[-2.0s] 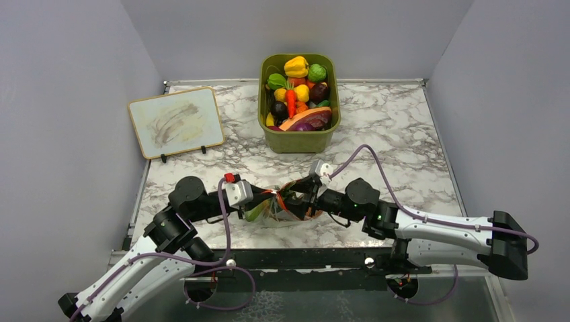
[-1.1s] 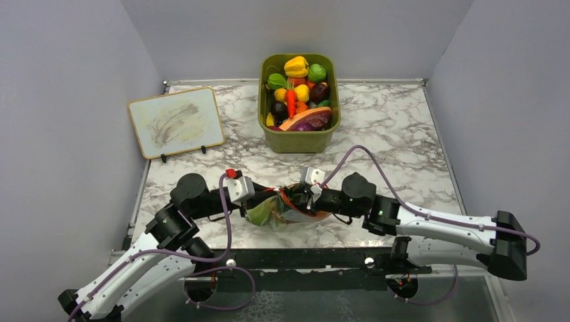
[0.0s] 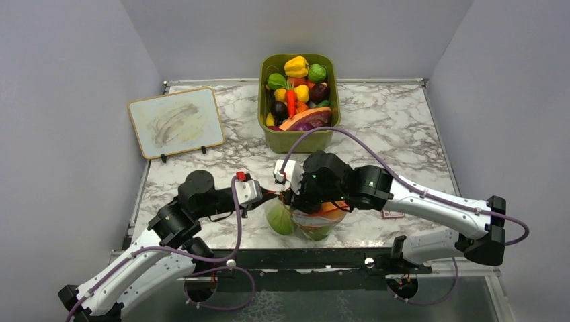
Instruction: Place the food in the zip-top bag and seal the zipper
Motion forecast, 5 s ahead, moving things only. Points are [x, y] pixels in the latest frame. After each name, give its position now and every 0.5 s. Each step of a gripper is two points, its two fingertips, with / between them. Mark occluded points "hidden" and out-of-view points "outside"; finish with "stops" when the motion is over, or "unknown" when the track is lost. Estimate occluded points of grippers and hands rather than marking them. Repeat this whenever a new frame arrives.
clear zip-top bag of toy food: [305, 213] [300, 213] [299, 211] [297, 209] [294, 207] [288, 208] [287, 212] [293, 218] [295, 216] [293, 213] [286, 212]
robot's right gripper: [292, 205]/[293, 198] [283, 206]/[285, 200] [288, 203]/[293, 193] [292, 200]/[297, 192] [281, 193]/[282, 192] [268, 194]/[269, 193] [266, 198]/[267, 196] [274, 204]/[275, 201] [287, 212]/[293, 200] [289, 199]/[291, 195] [270, 198]/[270, 197]

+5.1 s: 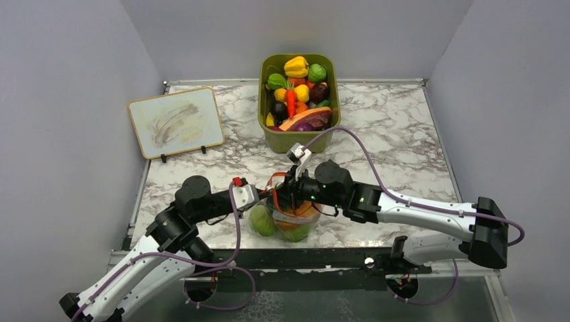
clear zip-top bag of toy food: [285, 212] [290, 222] [293, 229] [299, 224] [301, 220] [301, 221] [301, 222] [301, 222] [303, 222] [301, 220] [296, 217]
robot's left gripper: [272, 193]/[272, 193] [268, 197]/[268, 197] [270, 201]/[270, 201] [274, 200]/[274, 200] [278, 197]/[278, 197] [279, 198]/[279, 198] [279, 199]/[279, 199] [279, 199]/[279, 200] [279, 198]/[279, 198] [281, 198]/[281, 199] [288, 192]/[288, 218]
robot's right gripper: [269, 197]/[269, 197] [276, 209]/[277, 208] [268, 224]/[269, 223] [286, 222]/[290, 215] [291, 213]/[296, 204] [269, 208]/[274, 188] [272, 202]/[274, 194] [271, 202]/[272, 195] [279, 199]/[280, 197] [302, 207]/[302, 205] [288, 210]/[288, 208]

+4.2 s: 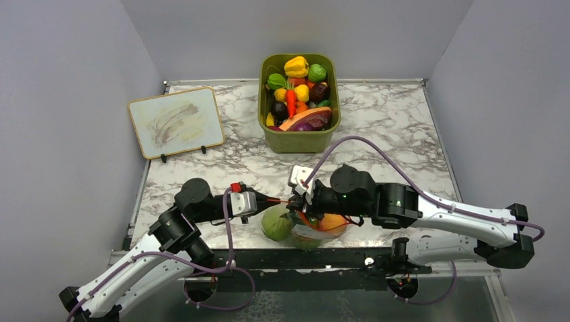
clear zip-top bag of toy food: [304, 222] [299, 219] [294, 215] [290, 213] [294, 216] [291, 215] [291, 215] [291, 215] [290, 214] [291, 212] [292, 210]
robot's left gripper: [280, 198]/[280, 198] [280, 191]/[283, 206] [288, 208]/[288, 209] [277, 199]/[277, 200] [277, 197]/[277, 198] [277, 182]/[279, 211] [279, 198]/[279, 206] [275, 193]/[275, 202] [275, 196]/[275, 196] [275, 189]/[275, 189] [266, 174]/[271, 200]
robot's right gripper: [289, 202]/[289, 201] [303, 210]/[304, 208] [283, 206]/[283, 204] [289, 203]/[289, 201] [295, 201]/[295, 199] [277, 200]/[277, 198] [274, 201]/[274, 199] [274, 202]/[274, 200] [280, 197]/[280, 195] [289, 193]/[289, 191] [286, 191]/[286, 190]

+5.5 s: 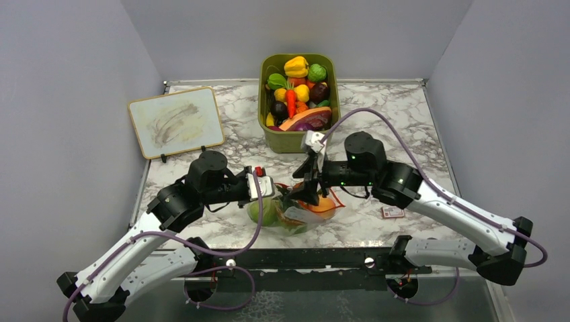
clear zip-top bag of toy food: [293, 208] [293, 206] [290, 205] [287, 205] [286, 204] [280, 203] [283, 204] [286, 204] [284, 201] [278, 196] [275, 194]
robot's left gripper: [273, 187]/[273, 187] [273, 184]/[273, 185] [273, 183]/[273, 183] [269, 179]/[269, 179] [269, 176]/[269, 176] [265, 177]/[265, 177] [261, 173]/[261, 173] [268, 172]/[268, 172] [269, 171]/[269, 171] [252, 118]/[265, 130] [271, 162]/[275, 165]
robot's right gripper: [288, 194]/[292, 176] [306, 183]/[307, 181] [290, 198]/[291, 194] [273, 191]/[275, 189] [283, 191]/[287, 188] [269, 189]/[273, 187] [268, 195]/[276, 189] [289, 191]/[301, 180] [303, 186]/[305, 184] [291, 185]/[292, 184] [283, 179]/[284, 179]

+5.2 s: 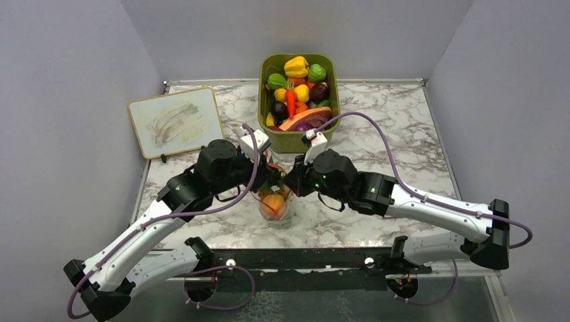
clear zip-top bag of toy food: [275, 195] [273, 191] [277, 193] [277, 194] [277, 194] [278, 195] [278, 196] [278, 199] [277, 200] [284, 201] [292, 202]
robot's left gripper: [272, 170]/[275, 172] [271, 166]/[274, 168] [279, 167]/[281, 168] [278, 164]/[283, 166] [279, 165]/[282, 166] [285, 164]/[288, 164] [280, 163]/[283, 163] [286, 164]/[288, 164] [280, 162]/[288, 164] [261, 164]/[270, 173] [264, 169]/[269, 187]
robot's right gripper: [282, 179]/[283, 178] [278, 180]/[279, 180] [278, 183]/[278, 183] [280, 184]/[281, 183] [277, 189]/[277, 189] [279, 188]/[280, 187] [276, 193]/[277, 193] [278, 194]/[279, 193] [279, 193]/[280, 192] [291, 192]/[292, 191] [303, 191]/[303, 190]

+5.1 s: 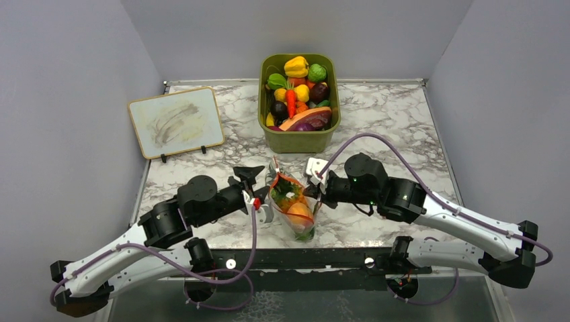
clear zip-top bag of toy food: [293, 202] [302, 208] [309, 205] [313, 203] [313, 202] [310, 196] [312, 193] [309, 190] [304, 188] stops
robot's left gripper: [267, 168]/[271, 187] [276, 166]/[277, 185] [281, 166]/[279, 187] [277, 178]/[274, 199] [276, 191]/[272, 212] [280, 196]/[277, 218] [278, 193]/[279, 206] [280, 192]/[280, 192] [281, 188]/[281, 188] [282, 188]/[282, 188] [277, 193]/[277, 193]
robot's right gripper: [303, 192]/[303, 191] [308, 189]/[308, 188] [310, 185]/[309, 184] [311, 181]/[311, 180] [309, 178]/[309, 177] [307, 171]/[307, 170] [307, 171]/[307, 170] [304, 170]/[303, 163] [299, 175]/[297, 158] [283, 192]/[280, 181] [280, 186]/[280, 185]

